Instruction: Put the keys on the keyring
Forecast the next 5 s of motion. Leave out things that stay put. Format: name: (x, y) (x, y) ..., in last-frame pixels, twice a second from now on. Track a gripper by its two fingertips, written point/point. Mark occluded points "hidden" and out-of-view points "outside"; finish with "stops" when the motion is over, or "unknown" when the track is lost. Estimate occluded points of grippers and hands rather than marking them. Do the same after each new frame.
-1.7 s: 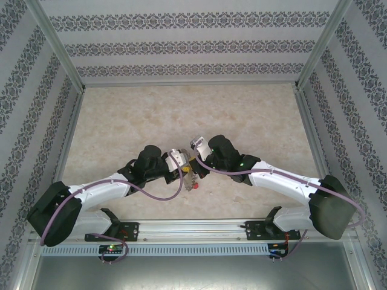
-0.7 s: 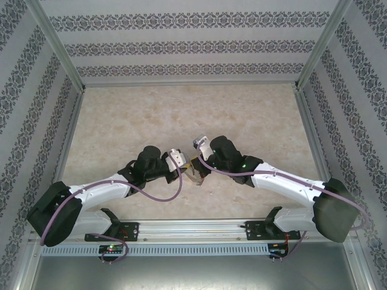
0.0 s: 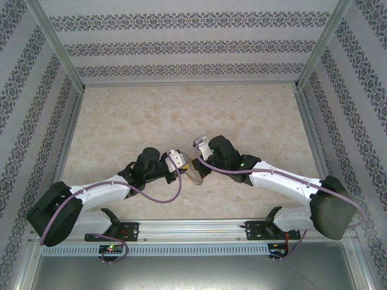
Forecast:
large metal keyring plate: (192, 168) (192, 169) (193, 169) (193, 170) (193, 169) (193, 170) (192, 167) (186, 164) (180, 161) (185, 156) (200, 161)
key with red tag: (201, 178) (202, 177) (203, 175) (204, 174) (204, 174) (203, 174) (204, 176) hidden hidden hidden (194, 182)
key with black tag: hidden hidden hidden hidden hidden hidden (195, 170) hidden hidden hidden (214, 172)
robot's left gripper: (188, 162)/(189, 165) (187, 163)/(189, 168) (189, 164)/(189, 164) (189, 164)/(189, 165) (189, 164)/(189, 165) (188, 164)/(189, 166) (184, 159)/(186, 164) (180, 158)/(183, 163) (160, 145)/(165, 150) (159, 149)/(165, 154) (165, 152)/(170, 158)
robot's right gripper: (193, 161)/(193, 161) (191, 161)/(191, 161) (191, 162)/(191, 161) (194, 160)/(194, 160) (190, 161)/(190, 161) (190, 160)/(191, 160) (193, 158)/(193, 158) (193, 158)/(193, 158) (180, 149)/(180, 149) (200, 154)/(201, 154) (212, 166)/(212, 166)

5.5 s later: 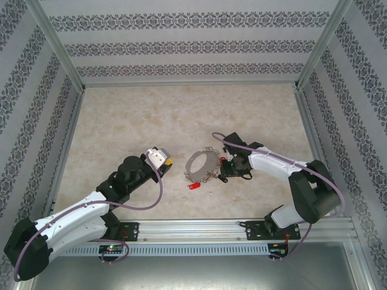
large metal keyring plate: (202, 164) (202, 164) (202, 164) (197, 162) (193, 157) (190, 148) (178, 164) (168, 166) stops
key with red tag: (194, 186) (194, 186) (194, 186) (193, 186) (193, 181) (193, 167) (182, 186) stops
key with red tag: (222, 160) (220, 164) (218, 164) (209, 170) (202, 170) (202, 158) (193, 167) (184, 164) stops
key with black tag: (221, 178) (221, 178) (221, 178) (210, 174) (202, 171) hidden (192, 179) (189, 175) stops
robot's left gripper: (166, 153)/(171, 159) (172, 142)/(185, 147) (187, 156)/(196, 155) (188, 157)/(197, 157) (179, 149)/(190, 149) (158, 131)/(173, 129) (155, 136)/(170, 134) (142, 137)/(159, 134) (109, 150)/(132, 147) (106, 150)/(128, 149) (122, 138)/(142, 141)
robot's right gripper: (225, 174)/(231, 173) (215, 159)/(221, 161) (214, 163)/(220, 166) (207, 162)/(212, 164) (203, 153)/(203, 153) (200, 144)/(200, 144) (188, 159)/(190, 161) (208, 144)/(214, 147) (246, 140)/(264, 139) (246, 136)/(261, 133) (250, 132)/(271, 132)

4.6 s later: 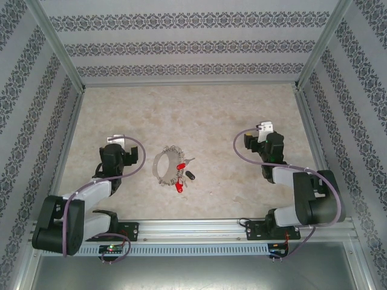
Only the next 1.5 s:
robot's left gripper: (110, 148)/(132, 147) (121, 136)/(141, 140) (115, 136)/(136, 136) (115, 136)/(135, 136)

